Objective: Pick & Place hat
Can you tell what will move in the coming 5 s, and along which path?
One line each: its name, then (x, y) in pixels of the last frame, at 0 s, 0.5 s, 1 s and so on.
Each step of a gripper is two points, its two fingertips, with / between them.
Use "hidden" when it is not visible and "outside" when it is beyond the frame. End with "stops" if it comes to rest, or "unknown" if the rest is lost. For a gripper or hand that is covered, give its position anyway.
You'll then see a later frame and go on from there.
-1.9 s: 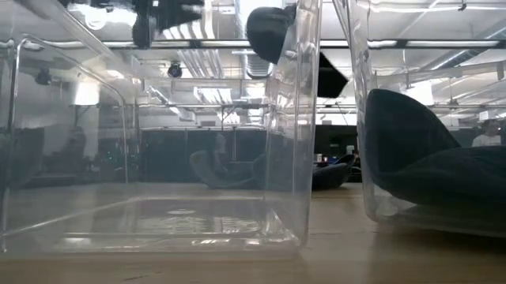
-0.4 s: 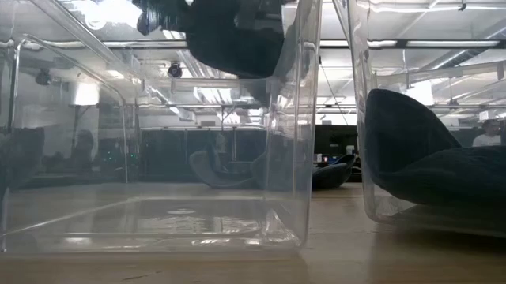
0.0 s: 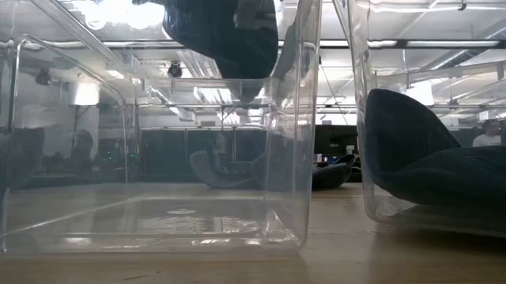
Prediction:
dark baseball cap: (228, 36) (215, 59) (229, 49) (231, 50) (229, 48) (247, 42) (297, 18) (332, 2) hidden (435, 8) (439, 20)
left gripper: (198, 14)/(199, 11) (191, 27)/(193, 23) (199, 19)/(201, 16) (199, 19)/(201, 16) (198, 18)/(199, 14) (192, 19)/(192, 9) outside outside (182, 2)/(182, 0) (182, 2)/(182, 0) (177, 0)/(176, 0)

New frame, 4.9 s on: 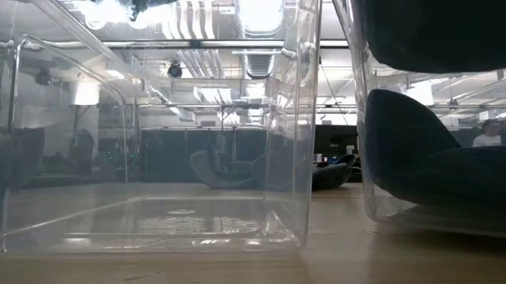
dark baseball cap: (439, 19) (439, 26) (436, 41) (443, 60) stops
left gripper: (177, 0)/(176, 0) outside outside outside (179, 0)/(177, 0) (200, 0)/(198, 0) (207, 5)/(206, 4) (214, 9)/(213, 8) stops

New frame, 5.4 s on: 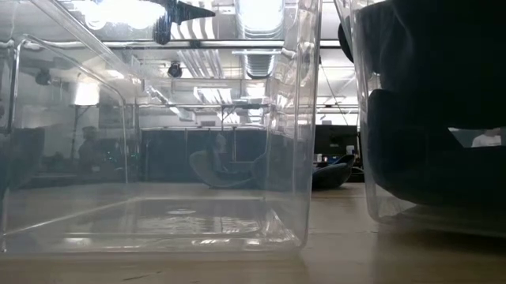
dark baseball cap: (303, 170) (303, 170) (303, 170) (303, 170) (303, 170) (303, 170) (303, 170) (303, 170) (303, 170) (306, 170) (315, 140)
left gripper: (216, 14)/(214, 13) (216, 15)/(215, 14) (217, 15)/(215, 13) (217, 15)/(215, 13) (219, 12)/(217, 11) (227, 61)/(233, 50) (249, 113)/(255, 102) (252, 150)/(263, 142) (252, 165)/(264, 158) (258, 167)/(265, 162) (276, 132)/(279, 129)
right gripper: outside outside outside outside (327, 13)/(333, 24) (319, 18)/(322, 31) (319, 13)/(324, 23) (322, 11)/(326, 14) (324, 12)/(325, 12) (322, 11)/(324, 11) (319, 9)/(320, 10)

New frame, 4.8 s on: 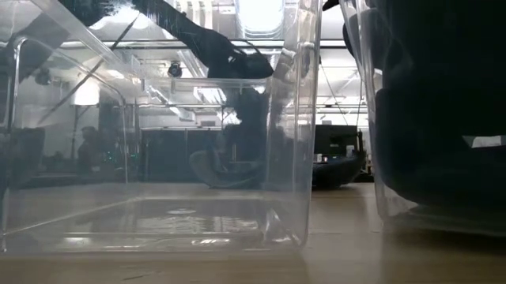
dark baseball cap: (310, 170) (316, 79) hidden hidden hidden hidden hidden hidden hidden hidden hidden
left gripper: (261, 166)/(265, 163) (286, 79)/(287, 75) outside outside outside outside outside outside outside outside outside

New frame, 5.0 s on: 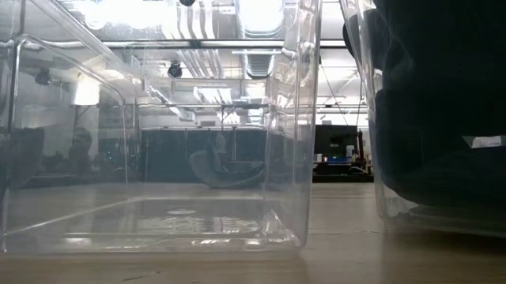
dark baseball cap: (449, 68) (449, 68) (449, 72) (449, 75) (450, 80) (452, 85) (453, 91) stops
dark baseball cap: hidden hidden hidden (443, 20) (443, 23) (445, 29) (446, 35) (447, 39) stops

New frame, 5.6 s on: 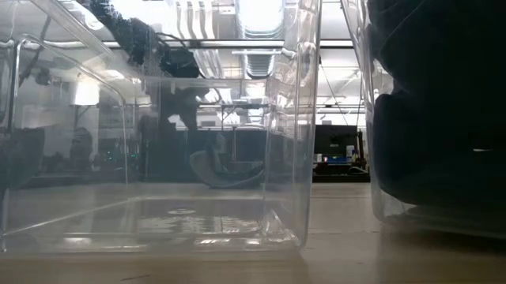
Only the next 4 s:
dark baseball cap: (227, 171) (227, 171) (226, 171) (232, 128) (225, 40) (207, 2) hidden (210, 0) hidden
left gripper: (169, 155)/(198, 147) (177, 159)/(204, 151) (189, 161)/(203, 156) (204, 125)/(207, 122) (209, 43)/(212, 40) (204, 0)/(207, 0) outside outside outside

